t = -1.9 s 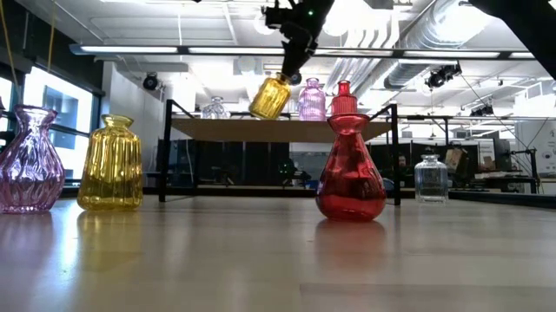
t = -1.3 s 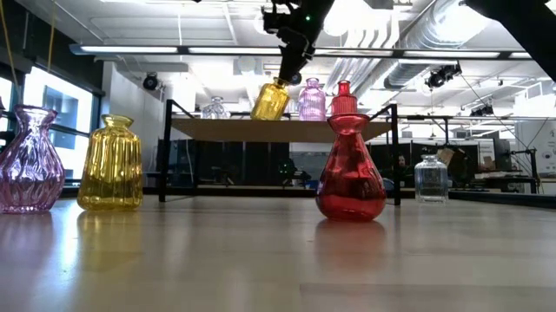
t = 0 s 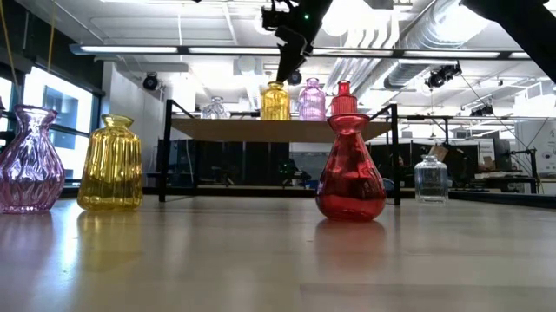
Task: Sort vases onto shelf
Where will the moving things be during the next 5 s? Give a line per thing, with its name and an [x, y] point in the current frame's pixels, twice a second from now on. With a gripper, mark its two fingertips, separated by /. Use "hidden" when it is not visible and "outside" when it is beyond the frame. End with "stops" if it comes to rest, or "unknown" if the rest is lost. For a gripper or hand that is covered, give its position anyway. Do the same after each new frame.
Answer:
small yellow glass bottle: [275, 102] [278, 102] [275, 103] [270, 104] [265, 105] stops
robot's right gripper: [279, 82]/[280, 82] [289, 77]/[289, 77] [292, 86]/[292, 87] [282, 93]/[283, 93] [274, 97]/[275, 97] [274, 97]/[275, 97] [283, 88]/[284, 88] [301, 69]/[302, 70] [319, 63]/[320, 63] [325, 80]/[326, 80] [321, 87]/[322, 88]

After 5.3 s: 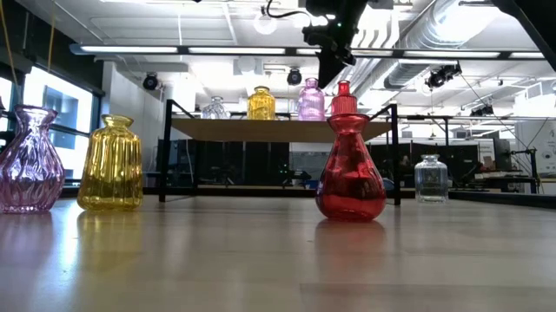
robot's left gripper: [199, 2]/outside [199, 2]/outside [199, 2]/outside [199, 2]/outside [199, 2]/outside [199, 2]/outside [199, 2]/outside [199, 2]/outside [199, 2]/outside outside outside
robot's right gripper: [320, 87]/[321, 87] [314, 88]/[315, 89] [319, 77]/[320, 77] [329, 29]/[330, 30] [369, 15]/[369, 17] [391, 48]/[391, 50] [413, 63]/[412, 65] [423, 70]/[422, 72] [425, 81]/[424, 83] [424, 91]/[423, 93] [424, 94]/[424, 97]

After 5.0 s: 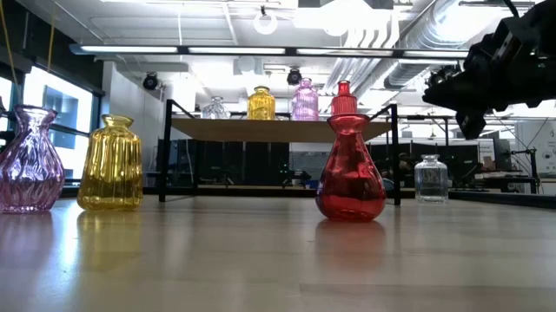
tapered yellow glass vase: [111, 165] [111, 165] [111, 165] [111, 165] [111, 165] [111, 165] [109, 165] [103, 165] [109, 164] [129, 140] [181, 77]
robot's left gripper: outside [180, 31]/[177, 16] [154, 64]/[149, 51] [129, 100]/[121, 90] [136, 110]/[131, 100] [130, 119]/[123, 111] [128, 124]/[121, 117] [118, 141]/[111, 137] [117, 139]/[116, 138] [130, 119]/[129, 118] [179, 55]/[179, 53]

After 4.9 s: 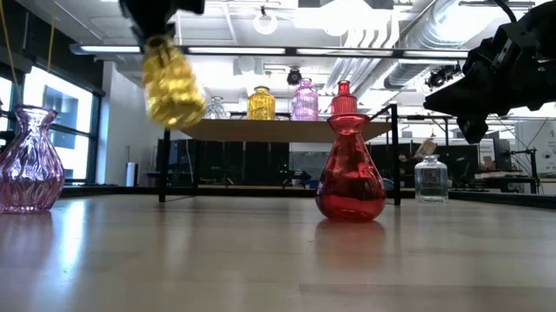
tapered yellow glass vase: [171, 85] [221, 46] [240, 32] [260, 17] [258, 45] [256, 73] [255, 95] [257, 95] [259, 95] [261, 96] [264, 96]
robot's left gripper: [167, 66]/[167, 64] [206, 33]/[207, 31] [222, 16]/[223, 14] [244, 9]/[245, 7] [245, 44]/[246, 43] [246, 69]/[246, 68] [247, 79]/[247, 78] [250, 78]/[250, 77] stops

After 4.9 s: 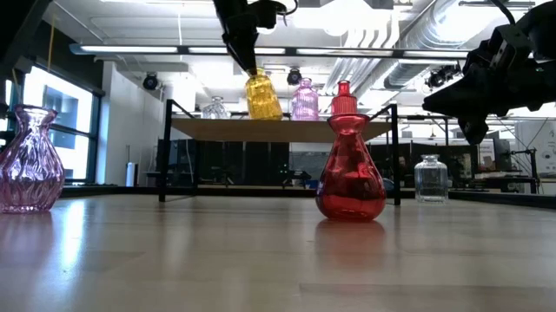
robot's left gripper: [252, 77]/[253, 75] [255, 76]/[257, 74] [256, 76]/[257, 75] [256, 76]/[258, 75] [257, 75]/[259, 75] [255, 76]/[257, 76] [262, 73]/[264, 72] [264, 45]/[267, 42] [246, 35]/[248, 29] [232, 17]/[236, 8] outside
robot's right gripper: [424, 103]/[423, 106] [424, 103]/[423, 106] [424, 103]/[423, 106] [424, 103]/[423, 106] [424, 103]/[423, 106] [424, 103]/[424, 106] [424, 103]/[423, 106] [422, 90]/[421, 94] [419, 75]/[418, 78] [425, 48]/[423, 52] [425, 28]/[419, 47]

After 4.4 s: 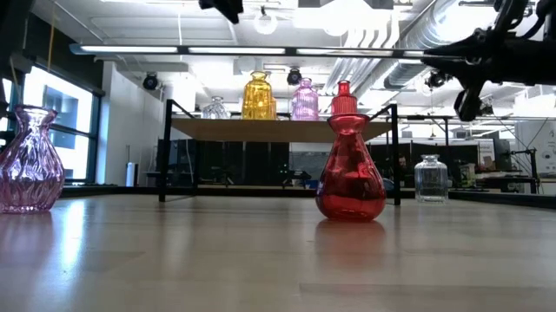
red pear-shaped glass vase: [350, 172] [350, 172] [350, 172] [350, 172] [350, 172] [350, 172] [350, 172] [350, 172] [353, 160] [355, 148] [351, 129]
robot's left gripper: [235, 23]/[239, 14] outside outside outside outside outside stops
robot's right gripper: [422, 54]/[421, 58] [427, 34]/[421, 51] [397, 1]/[394, 20] [358, 12]/[364, 33] [360, 83]/[373, 98] [355, 113]/[371, 127] [352, 121]/[364, 131] [356, 127]/[356, 127] [355, 115]/[355, 115] [355, 104]/[355, 104] [352, 91]/[352, 91]

